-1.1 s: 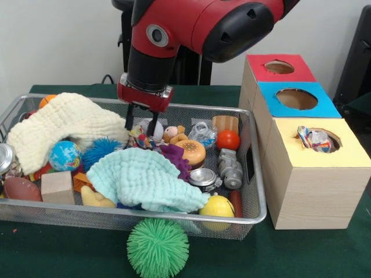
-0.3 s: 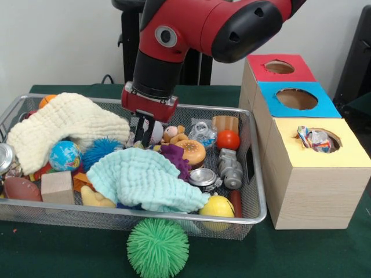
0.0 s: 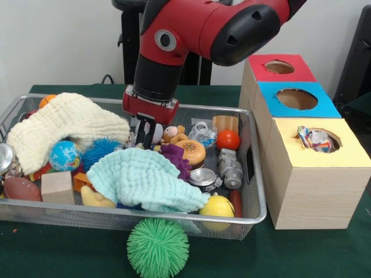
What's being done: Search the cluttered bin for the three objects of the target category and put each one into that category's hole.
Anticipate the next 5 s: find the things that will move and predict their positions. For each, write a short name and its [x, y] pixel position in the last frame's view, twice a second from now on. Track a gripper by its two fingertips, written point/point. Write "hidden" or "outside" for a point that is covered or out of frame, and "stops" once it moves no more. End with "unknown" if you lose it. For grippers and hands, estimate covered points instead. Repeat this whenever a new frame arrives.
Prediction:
crumpled polka-dot paper: [148, 152] [151, 152] [148, 140] [157, 121] [176, 99] [197, 75] [233, 52] [259, 58] [267, 79] [272, 94] [275, 101]
gripper: [139, 145]/[139, 145] [146, 142]/[146, 142] [152, 129]/[152, 129] [151, 97]/[151, 97] [166, 73]/[166, 73] [185, 42]/[185, 42] [222, 15]/[222, 15] [257, 32]/[257, 32] [266, 52]/[266, 52] [274, 74]/[274, 74] [267, 81]/[267, 81]

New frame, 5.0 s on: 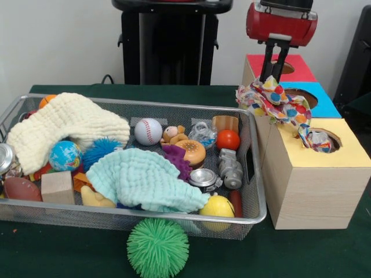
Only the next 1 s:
crumpled polka-dot paper: [275, 102] [261, 97] [254, 87]
gripper: [266, 81]/[266, 81] [258, 73]/[258, 73] [253, 61]/[253, 61]

